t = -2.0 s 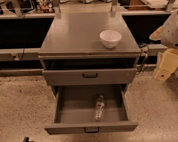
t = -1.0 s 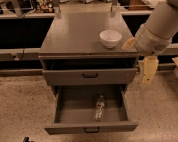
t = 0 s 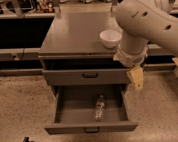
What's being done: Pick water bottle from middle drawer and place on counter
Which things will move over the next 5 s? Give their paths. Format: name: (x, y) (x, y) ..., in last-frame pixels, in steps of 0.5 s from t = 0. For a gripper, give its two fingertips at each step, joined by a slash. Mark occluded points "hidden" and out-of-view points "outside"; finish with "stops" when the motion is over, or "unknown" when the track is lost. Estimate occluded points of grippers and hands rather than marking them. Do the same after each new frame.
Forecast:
robot gripper with yellow fingers: (113, 59)/(138, 91) (116, 58)/(141, 89) (111, 67)/(137, 96) (106, 76)/(132, 103) (104, 77)/(131, 103) (99, 83)/(125, 107) (93, 89)/(118, 110) (88, 93)/(113, 111) (81, 101)/(105, 113) (80, 105)/(104, 115) (81, 109)/(102, 116)

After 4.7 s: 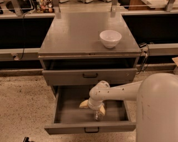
clear plastic water bottle: (99, 108) (98, 109) (97, 109) (97, 106) (97, 102) (97, 101) (97, 99) (116, 97) (123, 87) (124, 73) (123, 59)
robot gripper with yellow fingers: (79, 107)/(104, 115) (82, 110)/(102, 116) (86, 113)/(100, 116) (86, 111)/(99, 114) (85, 107)/(97, 111) (86, 104)/(97, 110) (86, 102)/(97, 110) (106, 98)/(114, 108) (113, 90)/(119, 98) (115, 78)/(120, 86) (114, 66)/(118, 73)

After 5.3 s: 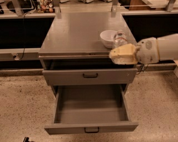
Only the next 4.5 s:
clear plastic water bottle: (120, 48) (109, 38) (94, 31) (82, 30) (76, 32) (76, 34) (77, 35) (76, 36) (70, 36) (65, 37)
robot gripper with yellow fingers: (110, 55)/(115, 63) (98, 44)/(109, 52) (83, 36)/(97, 44) (70, 34)/(84, 42) (64, 38)/(78, 44) (65, 40)/(79, 45) (67, 42)/(81, 46) (65, 42)/(82, 46) (60, 40)/(84, 47) (59, 39)/(89, 44)

